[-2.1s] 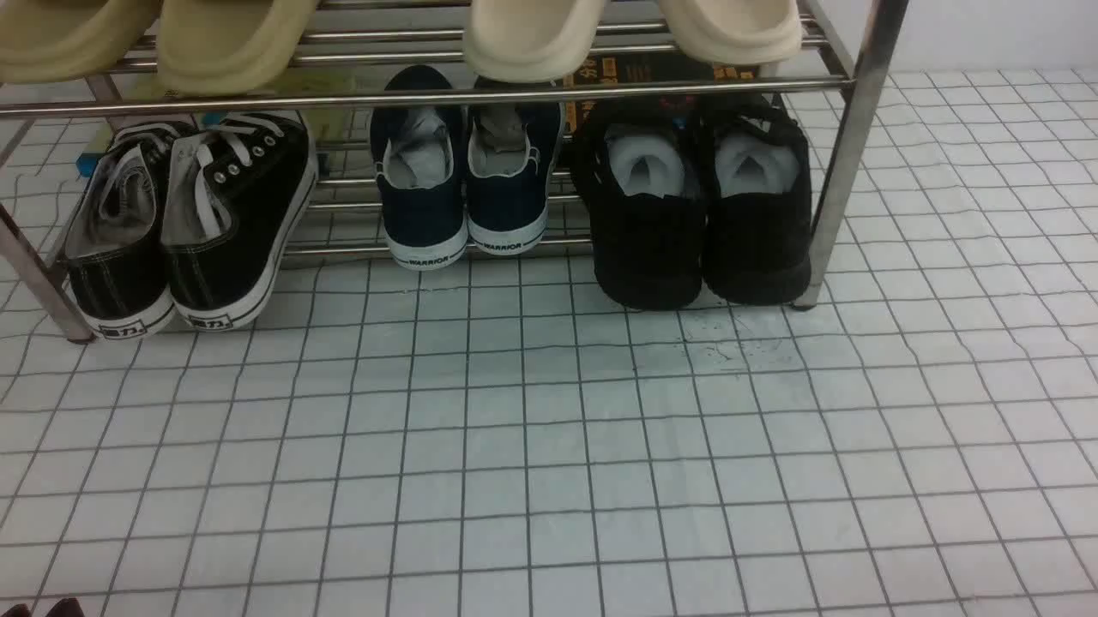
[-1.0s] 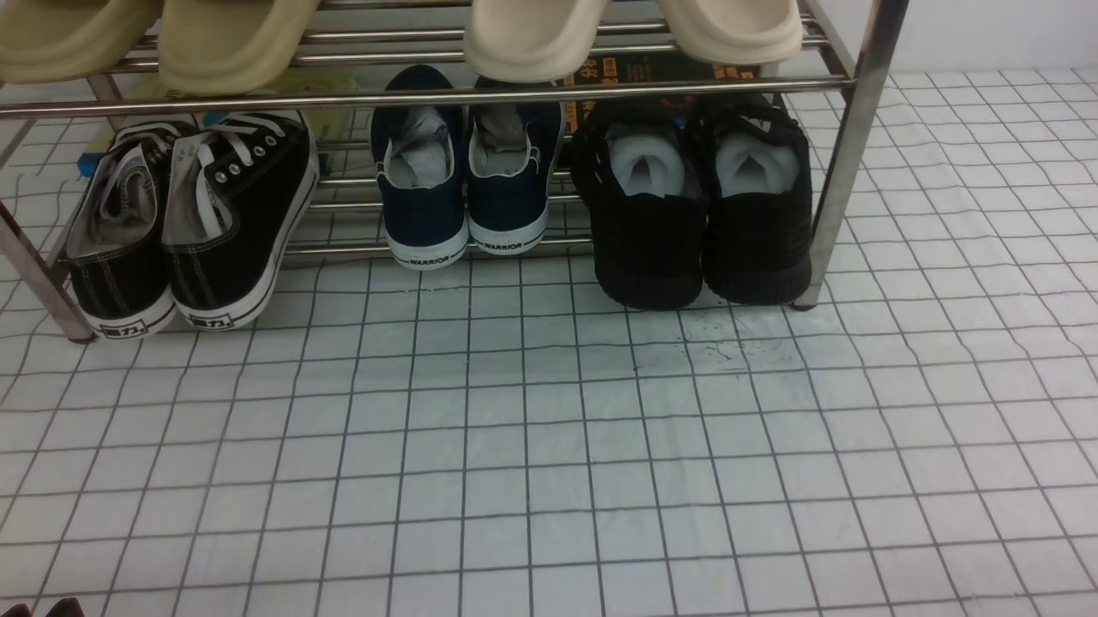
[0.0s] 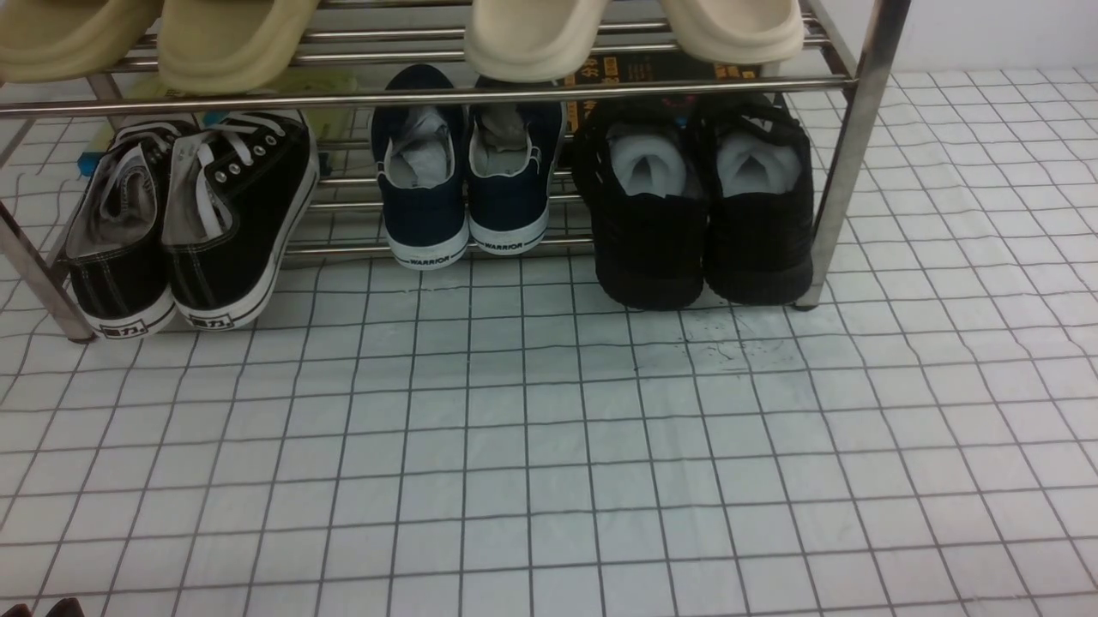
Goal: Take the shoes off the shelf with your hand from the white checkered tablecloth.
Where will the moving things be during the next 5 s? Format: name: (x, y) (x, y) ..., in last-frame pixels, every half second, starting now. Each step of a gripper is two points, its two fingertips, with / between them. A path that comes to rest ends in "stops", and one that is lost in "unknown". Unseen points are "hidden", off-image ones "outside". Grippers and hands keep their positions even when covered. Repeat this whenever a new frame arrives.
black sneaker: (642, 202) (642, 202) (642, 202) (642, 205) (643, 208) (646, 212) (655, 242) (647, 363) (655, 402) (659, 427) (655, 432)
robot's right gripper: outside outside (849, 408)/(873, 401) (616, 207)/(677, 180) (579, 227)/(634, 199) (619, 240)/(620, 239) (628, 255)/(630, 254) (614, 452)/(618, 449) (618, 440)/(622, 438) (599, 476)/(644, 450) (710, 214)/(712, 213)

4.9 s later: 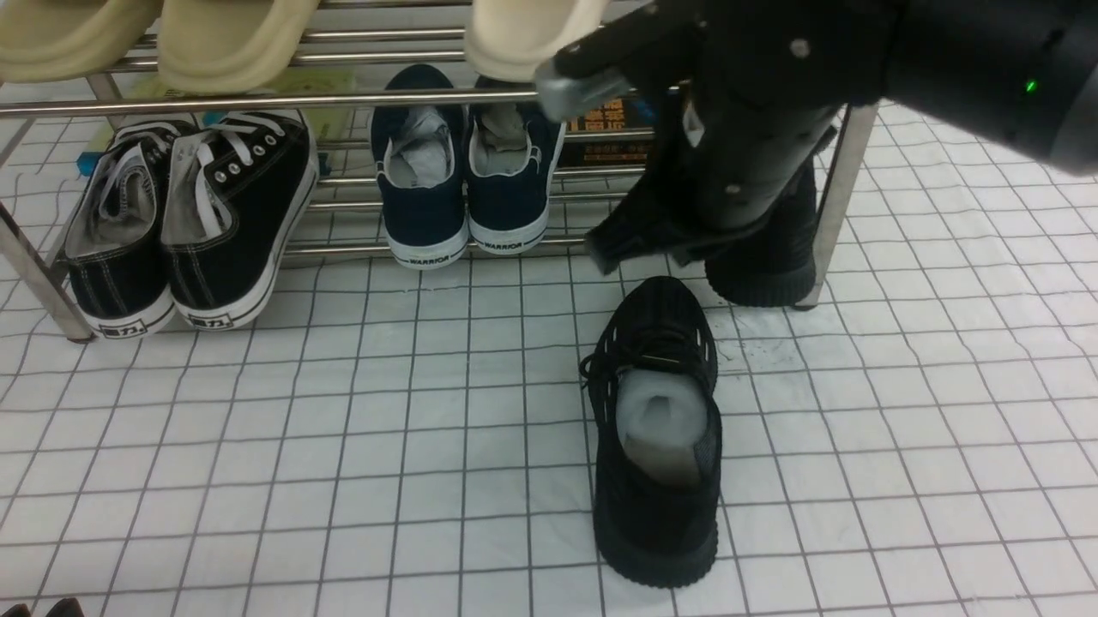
black sneaker: (753, 197) (753, 199) (753, 199) (753, 209) (790, 273) (828, 371) (800, 398) (794, 409) stops
robot's right gripper: (681, 250)/(681, 249) (699, 216)/(757, 197) (682, 191)/(748, 165) (701, 234)/(721, 226) (764, 263)/(769, 261) (792, 413)/(797, 412) (746, 432)/(755, 430) (764, 289)/(805, 278) (897, 256)/(897, 256) (864, 288)/(864, 288) (907, 339)/(908, 338)

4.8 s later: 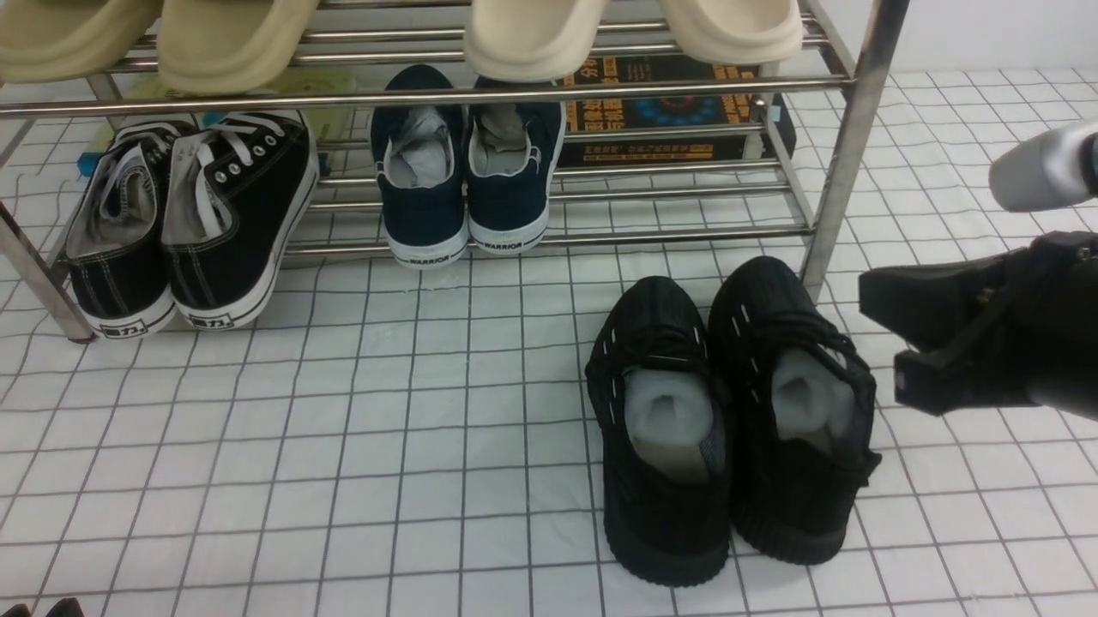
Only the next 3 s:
robot's right gripper: (863, 295)/(864, 294) outside outside outside stops

